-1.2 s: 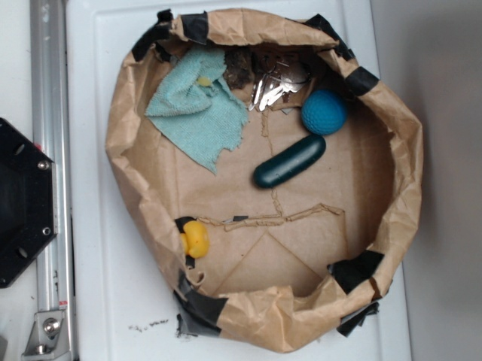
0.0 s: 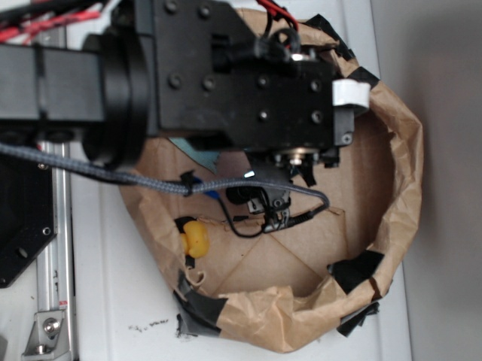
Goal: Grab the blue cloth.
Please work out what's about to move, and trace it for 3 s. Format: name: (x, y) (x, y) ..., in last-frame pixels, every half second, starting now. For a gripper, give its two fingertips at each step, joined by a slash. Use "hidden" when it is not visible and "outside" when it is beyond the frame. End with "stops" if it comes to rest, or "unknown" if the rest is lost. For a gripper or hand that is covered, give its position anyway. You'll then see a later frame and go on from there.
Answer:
robot's right gripper: (240, 102)/(262, 176) (185, 98)/(193, 165) (203, 49)/(211, 118) (191, 19)/(199, 88) (182, 29)/(189, 76) (182, 41)/(185, 65) (184, 53)/(186, 73)

